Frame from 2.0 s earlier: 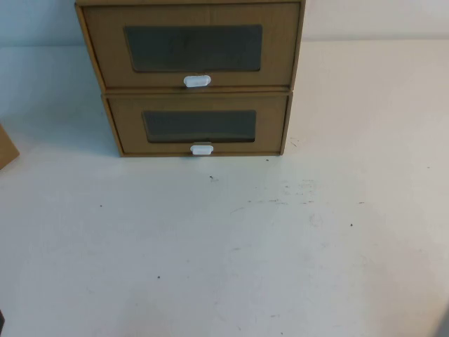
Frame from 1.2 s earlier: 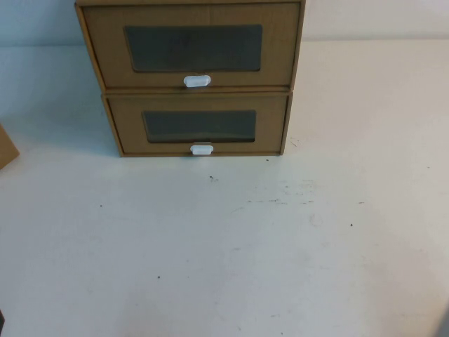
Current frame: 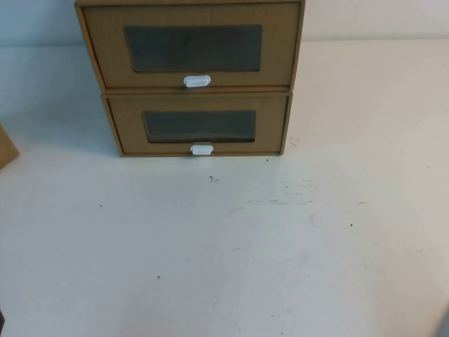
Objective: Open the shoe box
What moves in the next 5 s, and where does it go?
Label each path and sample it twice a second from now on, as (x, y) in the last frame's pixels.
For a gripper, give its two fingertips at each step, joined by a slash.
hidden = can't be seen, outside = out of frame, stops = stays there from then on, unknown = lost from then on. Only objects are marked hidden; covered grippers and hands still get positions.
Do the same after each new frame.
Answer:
robot's left gripper: (4, 320)/(4, 320) (4, 320)/(4, 320) (4, 320)/(4, 320) (4, 320)/(4, 320) (3, 320)/(3, 320) outside outside outside outside outside outside
robot's right gripper: outside outside outside outside outside outside outside outside outside outside (352, 131)/(352, 131)

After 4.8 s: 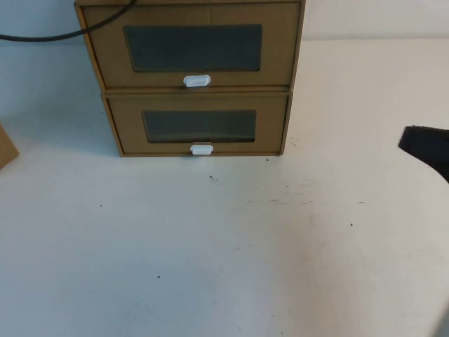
robot's right gripper: (419, 134)/(419, 134) (322, 183)/(322, 183) (436, 116)/(436, 116) (351, 108)/(351, 108) (320, 94)/(320, 94) (238, 141)/(238, 141) (306, 95)/(306, 95) (323, 86)/(323, 86) (236, 156)/(236, 156) (203, 112)/(210, 121) (168, 117)/(180, 129)

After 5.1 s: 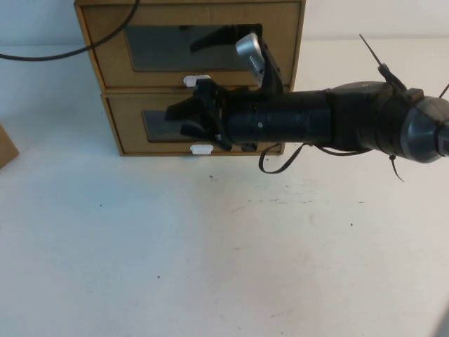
cardboard shoe box with window drawer: (192, 44) (192, 44) (192, 44) (192, 44) (192, 44) (192, 44) (192, 46) (192, 48) (192, 53) (196, 69) (196, 70)
cardboard shoe box with window drawer: (198, 123) (198, 123) (198, 123) (198, 123) (198, 123) (198, 123) (198, 124) (198, 124) (199, 126) (201, 133) (201, 133)
robot's right gripper: (168, 112)/(181, 125) (179, 87)/(191, 102) (195, 82)/(208, 96) (191, 71)/(204, 86) (194, 78)/(200, 85) (196, 82)/(198, 83) (194, 97)/(195, 98) (192, 101)/(193, 102) (194, 114)/(195, 115) (202, 148)/(203, 149) (164, 209)/(164, 209)

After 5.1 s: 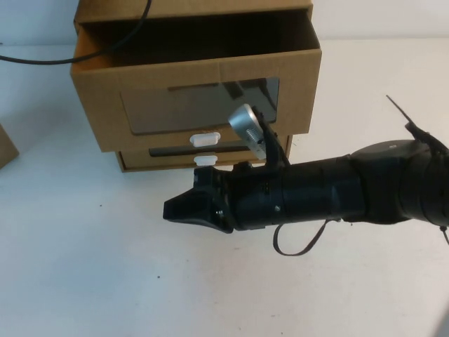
robot's right gripper: (165, 209)/(165, 209) (287, 175)/(287, 175) (338, 178)/(338, 178) (243, 208)/(243, 208) (208, 188)/(208, 188) (225, 210)/(225, 210) (223, 200)/(224, 200) (196, 155)/(211, 164) (204, 146)/(218, 155) (203, 146)/(217, 154) (197, 136)/(210, 144)

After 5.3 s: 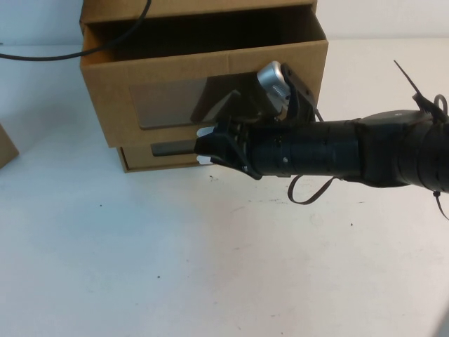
cardboard shoe box with window drawer: (203, 67) (203, 67) (205, 67) (208, 66) (210, 66) (209, 66) (218, 75) (226, 86) (228, 92) (236, 105) (239, 108)
cardboard shoe box with window drawer: (203, 132) (203, 132) (204, 131) (206, 130) (207, 130) (207, 130) (212, 137) (217, 150) (219, 155) hidden hidden
robot's right gripper: (197, 144)/(210, 152) (194, 147)/(204, 154) (193, 147)/(203, 153) (200, 131)/(219, 147) (210, 131)/(224, 142) (218, 133)/(223, 138) (224, 159)/(225, 160) (238, 186)/(239, 188) (240, 197)/(241, 198) (256, 223)/(257, 224) (250, 304)/(250, 304)

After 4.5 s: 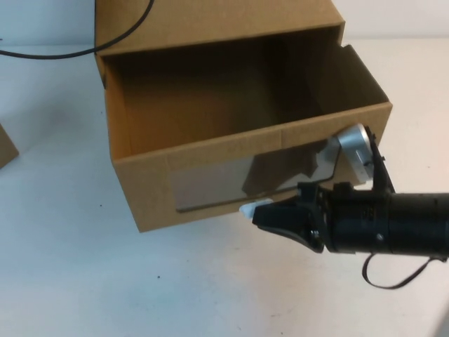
cardboard shoe box with window drawer: (236, 105) (239, 108) (239, 108) (239, 108) (239, 108) (239, 108) (240, 107) (242, 106) (246, 105) (250, 111) (250, 111)
robot's right gripper: (256, 223)/(257, 224) (250, 304)/(250, 304) (284, 281)/(284, 281) (325, 276)/(328, 278) (276, 231)/(290, 240) (245, 225)/(259, 232) (241, 227)/(254, 234) (248, 221)/(262, 228) (255, 217)/(258, 219) (265, 251)/(266, 252) (291, 298)/(291, 298)

